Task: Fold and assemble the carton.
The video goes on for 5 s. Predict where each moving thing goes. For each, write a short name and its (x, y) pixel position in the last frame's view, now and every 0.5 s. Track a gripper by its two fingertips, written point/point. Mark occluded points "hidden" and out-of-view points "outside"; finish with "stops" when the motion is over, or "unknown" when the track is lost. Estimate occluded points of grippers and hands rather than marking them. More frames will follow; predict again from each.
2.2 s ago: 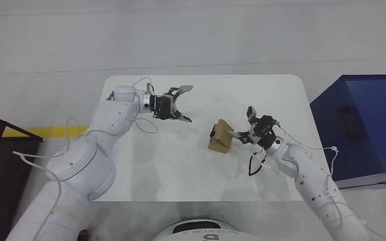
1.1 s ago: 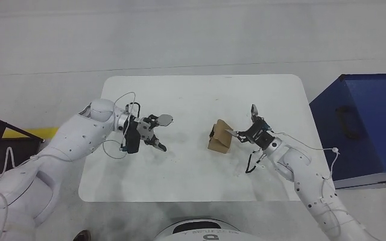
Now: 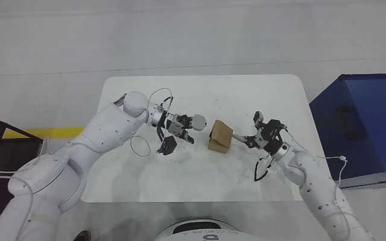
small brown cardboard carton: (221, 137) (221, 137) (221, 137) (222, 138) (224, 139) (226, 137) (223, 136) (226, 130) (236, 120) (249, 116) (250, 116)
robot's left gripper: (206, 124)/(193, 142) (210, 134)/(202, 138) (214, 134)/(206, 137) (214, 139)/(213, 139) (214, 138)/(214, 138) (223, 132)/(210, 139) (216, 111)/(197, 131) (208, 106)/(193, 128) (198, 101)/(187, 125) (191, 98)/(184, 123) (184, 98)/(179, 124)
robot's right gripper: (232, 137)/(253, 113) (233, 140)/(252, 116) (226, 136)/(246, 113) (222, 136)/(243, 114) (224, 135)/(245, 113) (231, 134)/(252, 114) (223, 155)/(243, 127) (230, 135)/(249, 120) (246, 118)/(246, 118) (253, 127)/(277, 112) (228, 129)/(240, 117)

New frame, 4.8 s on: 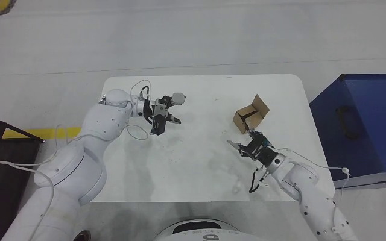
small brown cardboard carton: (250, 116) (250, 116) (251, 118) (244, 122) (235, 129) (227, 136) (221, 139) (217, 136) (215, 132) (217, 129) (220, 129)
robot's left gripper: (186, 97)/(180, 123) (182, 98)/(177, 124) (181, 97)/(177, 124) (176, 95)/(174, 122) (190, 111)/(183, 134) (202, 129)/(188, 143) (212, 115)/(194, 131) (213, 135)/(190, 140) (215, 132)/(191, 137) (214, 127)/(192, 133) (200, 114)/(181, 126)
robot's right gripper: (226, 144)/(245, 122) (231, 125)/(243, 114) (236, 126)/(247, 117) (237, 125)/(237, 125) (225, 136)/(225, 136) (217, 148)/(217, 148) (214, 153)/(214, 153) (209, 152)/(210, 151) (208, 145)/(208, 144) (213, 140)/(213, 140) (213, 150)/(217, 125)

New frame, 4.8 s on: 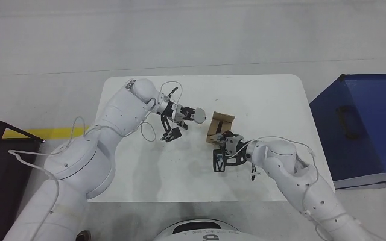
robot's left gripper: (206, 118)/(186, 128) (203, 113)/(184, 125) (193, 132)/(172, 137) (207, 136)/(183, 140) (202, 123)/(182, 134) (205, 131)/(185, 139) (209, 134)/(187, 140) (206, 135)/(185, 141) (211, 131)/(191, 141) (211, 106)/(205, 145) (212, 105)/(203, 142)
robot's right gripper: (212, 143)/(212, 134) (228, 145)/(254, 113) (246, 111)/(284, 92) (228, 117)/(257, 91) (224, 127)/(247, 99) (222, 128)/(241, 104) (222, 125)/(235, 108) (220, 126)/(229, 114) (220, 122)/(228, 113) stops

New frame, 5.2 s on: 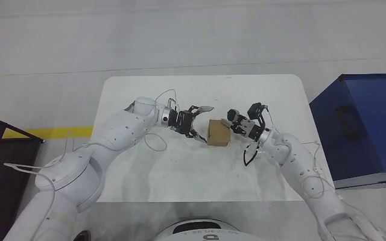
robot's left gripper: (214, 107)/(205, 144) (213, 102)/(206, 138) (213, 104)/(206, 139) (212, 103)/(205, 138) (211, 103)/(204, 138) (209, 102)/(203, 138) (209, 102)/(203, 138) (203, 99)/(199, 135) (201, 100)/(198, 136) (201, 101)/(197, 137) (210, 106)/(202, 140)
robot's right gripper: (220, 121)/(228, 112) (223, 133)/(231, 112) (217, 143)/(228, 115) (219, 142)/(229, 114) (217, 137)/(225, 115) (217, 133)/(224, 115) (218, 120)/(218, 120) (210, 140)/(218, 121) (219, 129)/(238, 104) (213, 130)/(225, 111) (212, 124)/(223, 110)

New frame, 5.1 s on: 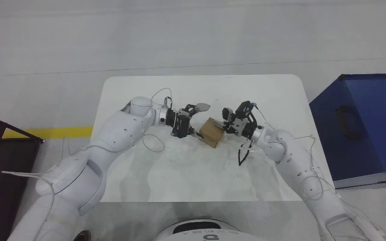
robot's left gripper: (210, 106)/(203, 139) (211, 106)/(203, 140) (209, 104)/(202, 136) (209, 99)/(202, 130) (199, 95)/(192, 125) (203, 106)/(191, 134) (212, 98)/(200, 126) (202, 88)/(195, 118) (194, 88)/(193, 119) (209, 97)/(200, 123) (211, 97)/(202, 124)
robot's right gripper: (212, 123)/(223, 111) (217, 123)/(225, 112) (216, 128)/(221, 119) (215, 137)/(219, 128) (220, 136)/(224, 124) (218, 134)/(223, 123) (217, 142)/(220, 130) (228, 136)/(234, 123) (224, 127)/(234, 119) (220, 128)/(228, 121) (221, 126)/(229, 119)

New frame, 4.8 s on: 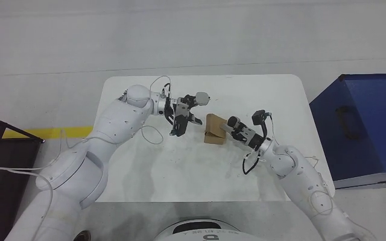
robot's left gripper: (210, 98)/(201, 124) (201, 87)/(199, 121) (195, 84)/(192, 120) (200, 87)/(199, 125) (203, 90)/(201, 127) (203, 90)/(201, 126) (204, 91)/(202, 126) (206, 91)/(204, 126) (206, 93)/(203, 128) (208, 94)/(205, 129) (203, 92)/(201, 126)
robot's right gripper: (221, 127)/(229, 119) (222, 127)/(232, 118) (223, 129)/(235, 117) (221, 127)/(233, 118) (222, 124)/(229, 120) (221, 125)/(228, 121) (220, 126)/(226, 122) (218, 127)/(225, 123) (216, 129)/(224, 124) stops

